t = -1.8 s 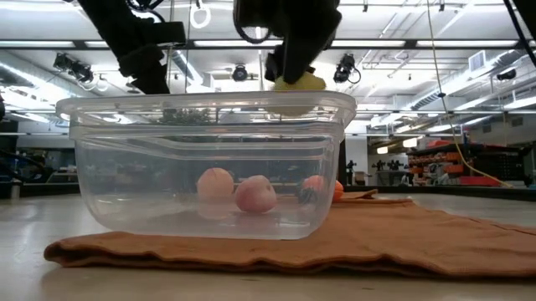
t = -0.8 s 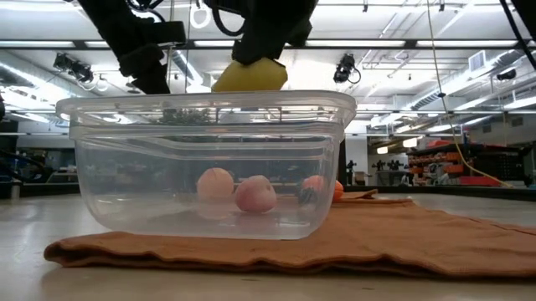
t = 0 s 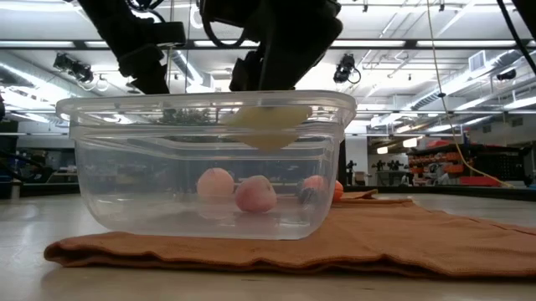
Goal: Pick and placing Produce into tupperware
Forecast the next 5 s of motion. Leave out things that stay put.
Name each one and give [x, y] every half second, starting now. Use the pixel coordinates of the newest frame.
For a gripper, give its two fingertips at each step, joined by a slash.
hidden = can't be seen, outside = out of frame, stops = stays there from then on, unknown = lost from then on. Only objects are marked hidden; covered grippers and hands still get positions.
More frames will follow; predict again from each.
yellow lemon: [267, 125] [263, 157] [260, 172] [263, 169] [270, 189] [265, 188] [258, 189] [264, 190] [267, 190] [258, 189] [265, 190]
robot's left gripper: [174, 110]/[175, 111] [174, 110]/[175, 111] [173, 111]/[173, 112] [173, 111]/[173, 112] [173, 111]/[173, 112] [173, 111]/[173, 112] [172, 111]/[173, 112] [172, 111]/[173, 112] [189, 103]/[190, 103] [204, 115]/[204, 114] [219, 143]/[218, 143]
robot's right gripper: [263, 106]/[250, 126] [257, 144]/[243, 159] [254, 159]/[238, 171] [258, 153]/[241, 171] [259, 151]/[240, 171] [245, 103]/[232, 125] [296, 115]/[290, 124] [314, 158]/[313, 160] [322, 167]/[322, 168] [345, 141]/[345, 143] [369, 108]/[370, 116]

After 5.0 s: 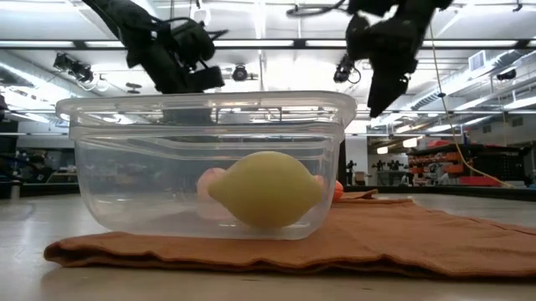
robot's left gripper: [219, 143]/[218, 143] [238, 140]/[236, 141] [224, 167]/[214, 168] [249, 160]/[233, 166] [240, 179]/[224, 183] [235, 191]/[221, 194] [234, 192]/[223, 195] [228, 190]/[220, 192] [245, 161]/[238, 162] [249, 127]/[239, 125] [234, 115]/[221, 110]
robot's right gripper: [369, 108]/[370, 116] [367, 100]/[366, 111] [370, 97]/[367, 108] [370, 97]/[367, 108] [370, 97]/[367, 108] [368, 96]/[366, 107] [368, 96]/[366, 107] [368, 96]/[366, 107] [369, 96]/[367, 108] [391, 104]/[387, 114] [400, 82]/[398, 90]

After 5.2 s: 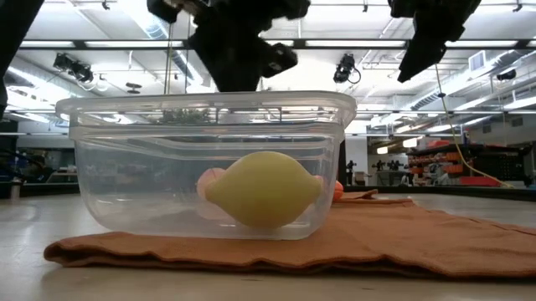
small red fruit: hidden [273, 85] [268, 144] hidden [240, 160] hidden hidden hidden hidden hidden [225, 198]
robot's left gripper: [246, 107]/[232, 102] [286, 91]/[272, 82] [275, 152]/[259, 148] [277, 159]/[263, 158] [256, 164]/[241, 163] [247, 172]/[230, 172] [231, 196]/[213, 197] [240, 194]/[222, 195] [240, 194]/[221, 195] [246, 186]/[209, 191] [288, 110]/[260, 111]

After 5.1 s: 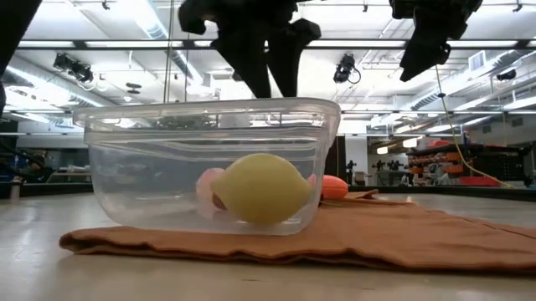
robot's left gripper: [290, 101]/[266, 103] [250, 131]/[238, 125] [229, 137]/[220, 133] [220, 140]/[195, 145] [243, 136]/[212, 148] [242, 146]/[204, 158] [237, 168]/[196, 179] [236, 180]/[194, 190] [239, 179]/[196, 189] [234, 194]/[197, 202] [227, 197]/[199, 203]

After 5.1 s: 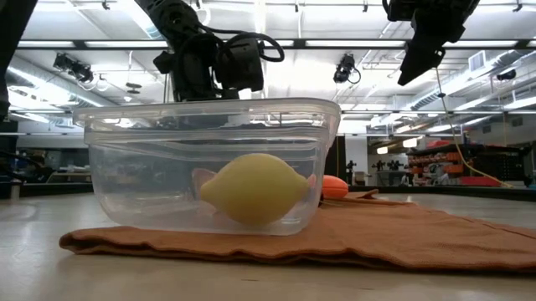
pale orange peach: [209, 185] [214, 185] [210, 185] [209, 186] [209, 186] [209, 186] [209, 186] [209, 186] [208, 186] [209, 182] [212, 164]
robot's left gripper: [226, 197]/[199, 202] [239, 184]/[217, 192] [268, 141]/[245, 152] [237, 151]/[213, 153] [227, 163]/[206, 162] [223, 175]/[217, 174] [214, 182]/[219, 179] [213, 182]/[219, 178] [208, 194]/[213, 191] [207, 196]/[210, 194] [204, 191]/[205, 188]

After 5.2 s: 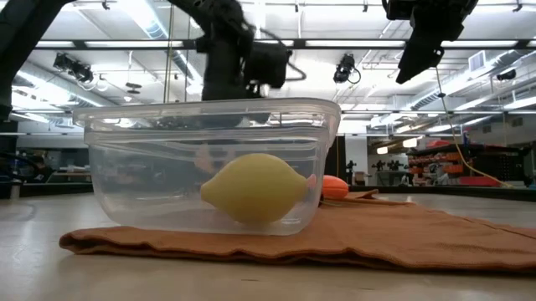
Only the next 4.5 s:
pale orange peach: [214, 157] [242, 92] [200, 135] [185, 175] [183, 181] stops
clear plastic container: [208, 166] [208, 166] [203, 166] [197, 167] stops
robot's left gripper: [216, 172]/[217, 167] [252, 111]/[249, 91] [219, 152]/[202, 143] [203, 177]/[177, 173] [219, 154]/[191, 146] [263, 121]/[246, 117] [285, 122]/[267, 124] [307, 117]/[279, 119] [327, 145]/[294, 156] [330, 167]/[296, 179]
robot's right gripper: [400, 70]/[397, 81] [401, 71]/[398, 82] [401, 71]/[398, 82] [401, 71]/[399, 82] [401, 70]/[399, 82] [403, 70]/[400, 82] [420, 78]/[417, 90] [434, 73]/[429, 85] [450, 57]/[442, 72] [448, 56]/[440, 71]

